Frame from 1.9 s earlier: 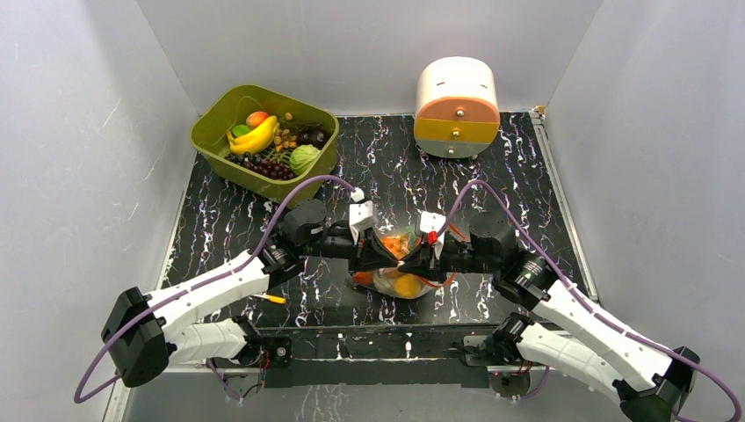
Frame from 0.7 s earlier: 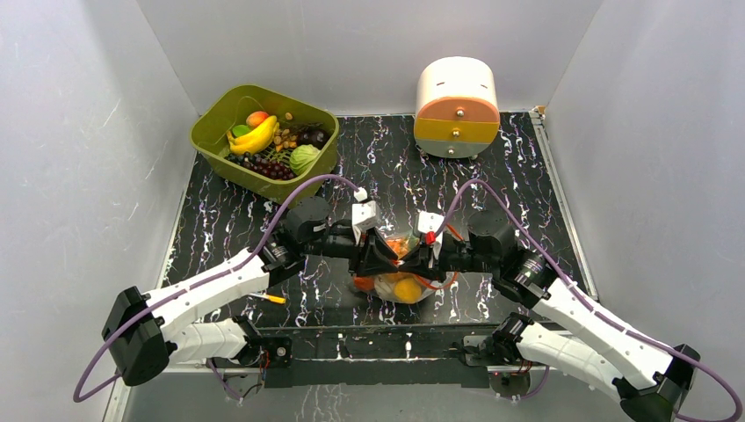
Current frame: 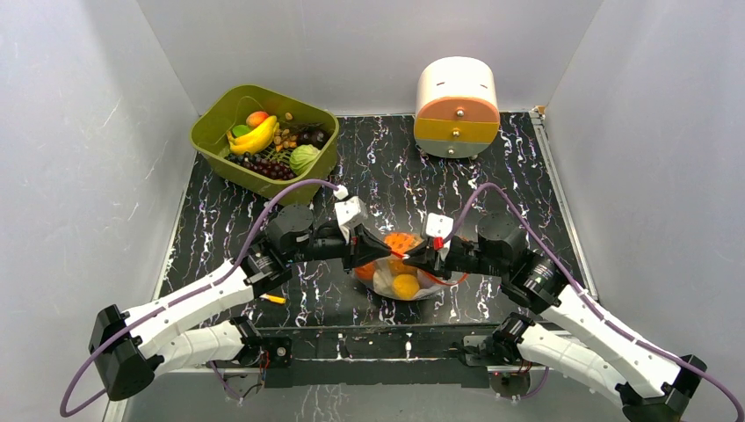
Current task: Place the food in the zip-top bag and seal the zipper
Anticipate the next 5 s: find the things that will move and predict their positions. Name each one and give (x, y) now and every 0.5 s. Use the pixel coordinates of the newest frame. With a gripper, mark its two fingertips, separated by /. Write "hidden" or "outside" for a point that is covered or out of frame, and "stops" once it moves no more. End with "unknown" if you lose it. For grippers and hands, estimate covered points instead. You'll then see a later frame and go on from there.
clear zip-top bag of toy food with red zipper: (402, 267) (402, 270) (402, 273) (406, 278) (392, 291) (380, 324) (375, 351) stops
robot's left gripper: (390, 249)/(390, 249) (391, 244)/(395, 261) (395, 263)/(395, 263) (385, 248)/(385, 248) (384, 244)/(385, 246) (373, 231)/(381, 244) (345, 226)/(355, 235) (325, 265)/(339, 273) (318, 315)/(332, 312) (309, 343)/(325, 333) (314, 352)/(329, 339)
robot's right gripper: (404, 258)/(404, 258) (398, 263)/(399, 263) (397, 265)/(397, 264) (408, 257)/(408, 256) (407, 256)/(407, 256) (403, 267)/(405, 263) (400, 276)/(404, 268) (377, 294)/(386, 276) (376, 296)/(387, 276) (375, 301)/(386, 283) (375, 310)/(382, 293)

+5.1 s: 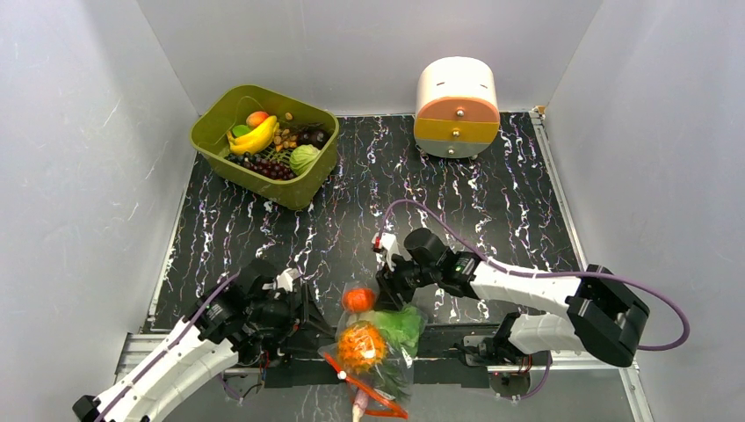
clear zip-top bag of toy food with red zipper: (376, 350) (375, 351) (375, 351) (375, 351) (376, 351) (373, 328) (370, 283) (369, 255) (369, 254) (376, 243) (376, 250)
robot's left gripper: (320, 348)/(335, 332) (335, 334)/(346, 320) (328, 328)/(344, 322) (336, 320)/(352, 313) (347, 319)/(358, 313) (364, 294)/(364, 294) (366, 235)/(366, 235) (351, 215)/(357, 209) (319, 196)/(339, 190) (308, 207)/(324, 206) (333, 214)/(337, 238)
robot's right gripper: (375, 305)/(379, 296) (373, 288)/(373, 288) (375, 263)/(379, 259) (376, 261)/(385, 250) (382, 264)/(391, 253) (390, 260)/(400, 249) (385, 262)/(394, 250) (358, 294)/(369, 272) (361, 288)/(375, 265) (377, 253)/(377, 253) (382, 223)/(382, 223)

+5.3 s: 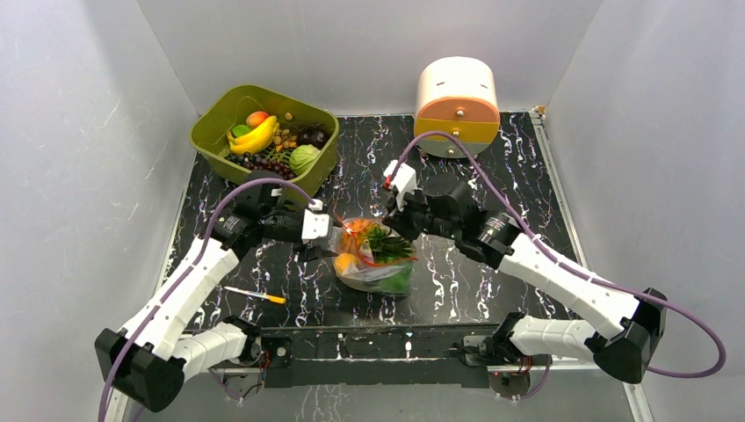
clear zip-top bag of toy food with red zipper: (375, 256) (376, 256) (377, 256) (369, 247) (357, 236) (354, 238) (357, 246) (356, 251) (355, 254) (352, 249) (348, 239)
robot's left gripper: (341, 229)/(340, 254) (346, 218)/(343, 241) (352, 229)/(349, 241) (353, 235)/(353, 235) (355, 216)/(355, 216) (354, 220)/(354, 220) (351, 227)/(351, 227) (351, 228)/(351, 228) (349, 232)/(349, 232) (347, 237)/(347, 237) (348, 240)/(348, 240)
robot's right gripper: (382, 221)/(382, 221) (383, 223)/(383, 223) (383, 221)/(383, 221) (383, 221)/(383, 221) (399, 206)/(407, 199) (389, 209)/(399, 206) (380, 224)/(392, 221) (374, 229)/(388, 223) (380, 231)/(381, 230) (387, 233)/(389, 234) (394, 206)/(405, 206)

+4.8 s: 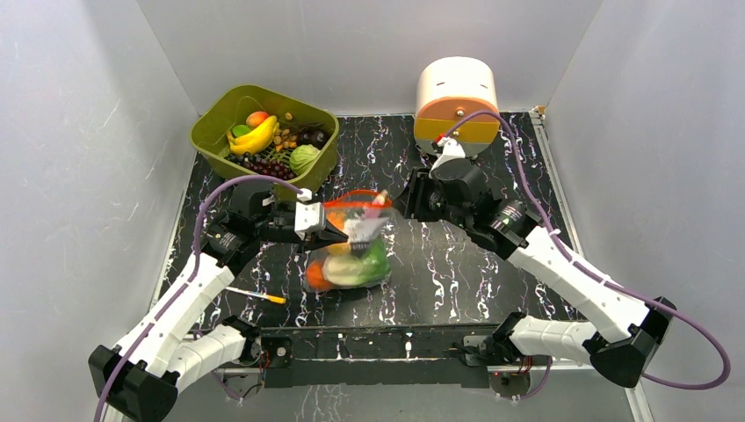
clear zip-top bag of toy food with red zipper: (349, 242) (346, 230) (346, 226) (346, 226) (345, 233) (376, 223) (388, 247) (391, 250) (391, 252) (390, 253) (385, 253)
robot's left gripper: (348, 239)/(348, 240) (343, 216)/(347, 228) (315, 213)/(324, 224) (306, 210)/(317, 219) (299, 212)/(315, 218) (310, 204)/(326, 213) (339, 218)/(346, 240) (357, 224)/(356, 247) (363, 228)/(360, 243) (361, 237)/(361, 237) (361, 233)/(361, 233)
robot's right gripper: (395, 203)/(404, 203) (364, 201)/(384, 192) (354, 170)/(368, 156) (345, 186)/(347, 180) (347, 198)/(347, 198) (373, 219)/(373, 219) (390, 271)/(390, 271) (393, 274)/(393, 274) (393, 276)/(393, 276) (392, 276)/(388, 263) (372, 242)/(374, 218)

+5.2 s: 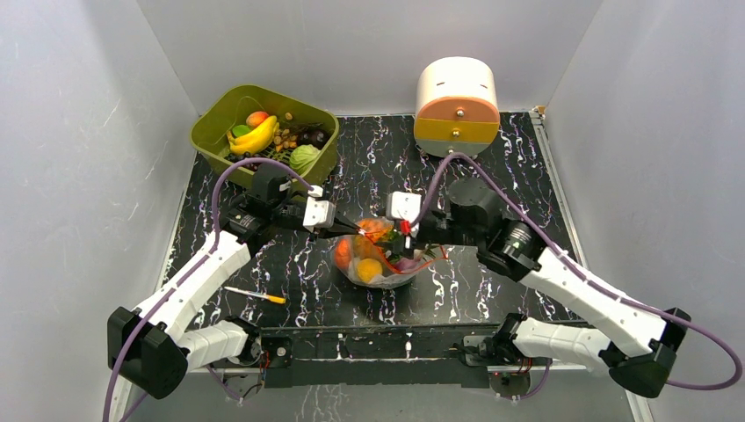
robot's left gripper: (361, 233)/(361, 233) (361, 234)/(361, 234) (361, 235)/(361, 235) (356, 234)/(356, 234) (355, 233)/(355, 233) (351, 229)/(351, 231) (354, 226)/(351, 249) (366, 243)/(366, 243) (347, 231)/(347, 231) (342, 229)/(342, 229) (344, 217)/(345, 238)
robot's right gripper: (373, 241)/(375, 217) (361, 243)/(362, 231) (358, 234)/(359, 233) (368, 238)/(368, 237) (378, 240)/(378, 239) (385, 242)/(385, 241) (375, 245)/(375, 245) (372, 245)/(372, 244) (382, 238)/(382, 238) (391, 239)/(391, 238) (387, 248)/(387, 247)

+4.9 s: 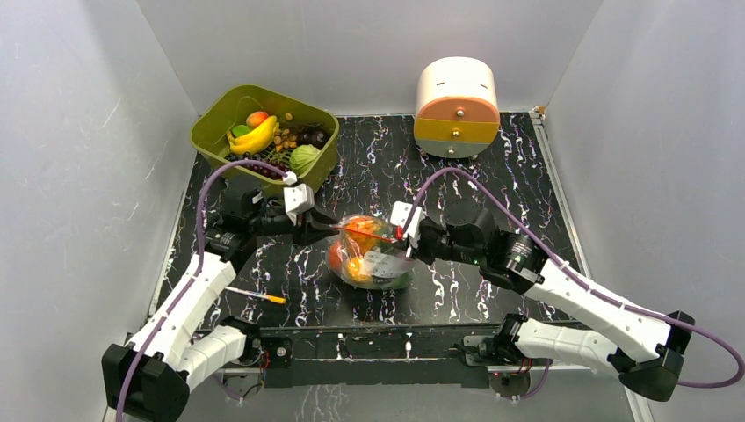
clear zip-top bag of toy food with red zipper: (371, 252) (376, 261) (371, 259) (369, 251) (368, 254) (359, 254) (356, 257) (359, 257) (360, 259) (360, 255) (355, 243)
robot's left gripper: (338, 223)/(340, 230) (367, 230)/(364, 252) (371, 242)/(371, 242) (370, 235)/(370, 235) (370, 235)/(370, 235) (369, 237)/(369, 237) (369, 238)/(369, 238) (370, 239)/(370, 239) (370, 239)/(370, 239) (362, 237)/(362, 237) (347, 232)/(347, 232)
robot's right gripper: (392, 241)/(392, 240) (377, 245)/(377, 244) (376, 244)/(376, 244) (382, 221)/(393, 211) (407, 230)/(415, 228) (409, 234)/(412, 233) (407, 238)/(417, 233) (383, 241)/(388, 223) (374, 245)/(374, 235) (374, 239)/(374, 239) (400, 241)/(400, 240)

